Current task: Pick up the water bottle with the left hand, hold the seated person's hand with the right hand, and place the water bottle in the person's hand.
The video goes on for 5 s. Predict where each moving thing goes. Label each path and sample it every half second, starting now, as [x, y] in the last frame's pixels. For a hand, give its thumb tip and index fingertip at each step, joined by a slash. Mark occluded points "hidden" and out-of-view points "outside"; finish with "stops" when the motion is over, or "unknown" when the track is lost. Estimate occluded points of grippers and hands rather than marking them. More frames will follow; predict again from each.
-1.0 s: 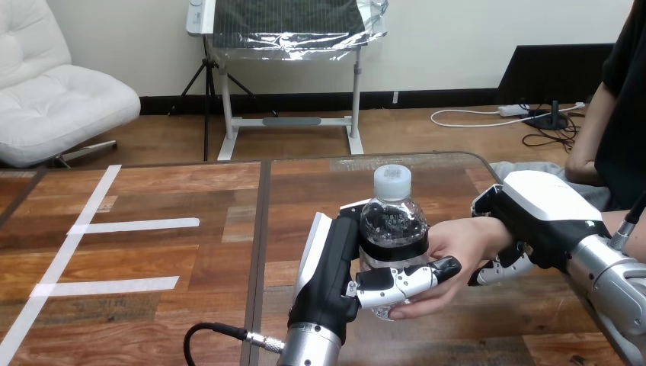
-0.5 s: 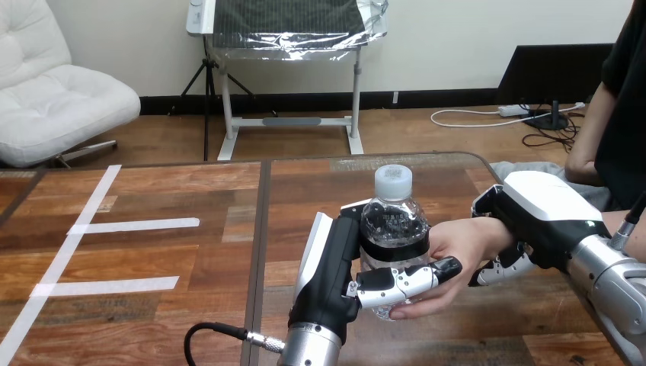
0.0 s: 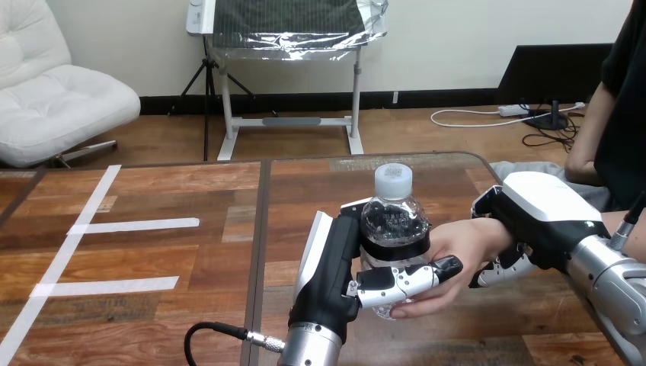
clear water bottle with black band: [395, 245] [398, 245] [406, 251] [414, 256] [418, 253] [427, 245] [437, 237] [437, 239] [432, 233] [421, 239] [435, 213]
left robot hand: [459, 264]/[407, 215] [462, 267]/[409, 213] [470, 277]/[415, 209] [478, 283]/[415, 195] [480, 275]/[402, 168] [479, 274]/[400, 169] [477, 273]/[399, 171] [475, 267]/[398, 170] [465, 246]/[397, 164] [451, 236]/[397, 162] [446, 231]/[390, 158]
right robot hand: [471, 282]/[474, 216] [474, 283]/[476, 218] [480, 284]/[480, 221] [489, 286]/[482, 224] [495, 288]/[482, 223] [496, 288]/[483, 221] [497, 288]/[484, 219] [495, 288]/[481, 208] [492, 288]/[478, 198] [500, 297]/[492, 202] [496, 264]/[512, 163]
person's hand: [405, 249]/[392, 312] [407, 250]/[394, 313] [412, 253]/[396, 317] [417, 256]/[396, 319] [419, 255]/[398, 316] [422, 250]/[400, 308] [425, 246]/[403, 299] [423, 241]/[410, 297] [406, 223]/[413, 291] [409, 228]/[413, 285] [423, 209]/[426, 256]

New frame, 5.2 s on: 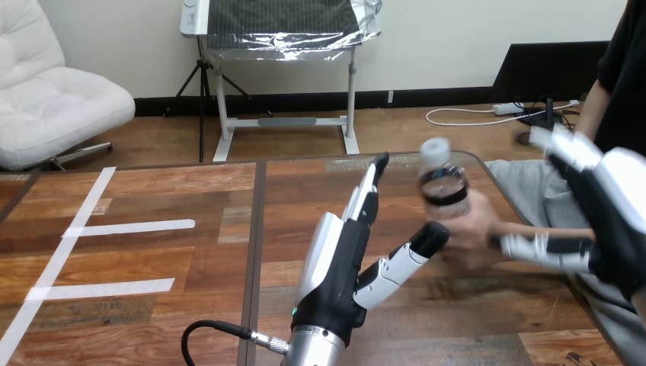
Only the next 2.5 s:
clear water bottle with black band: [446, 198] [477, 177] [519, 165] [544, 149] [551, 135] [553, 127]
left robot hand: [443, 228]/[386, 155] [421, 214]/[370, 129] [350, 204]/[306, 114] [295, 193]/[253, 102] [271, 191]/[237, 100] [263, 213]/[236, 122]
right robot hand: [491, 241]/[521, 138] [488, 147]/[538, 49] [466, 144]/[479, 57] [432, 163]/[422, 86] [410, 183]/[395, 115] [393, 195]/[374, 128]
person's hand: [432, 197]/[434, 239] [464, 180]/[456, 201] [503, 169]/[491, 185] [528, 151]/[514, 167] [535, 140]/[518, 155] [538, 133]/[519, 147]

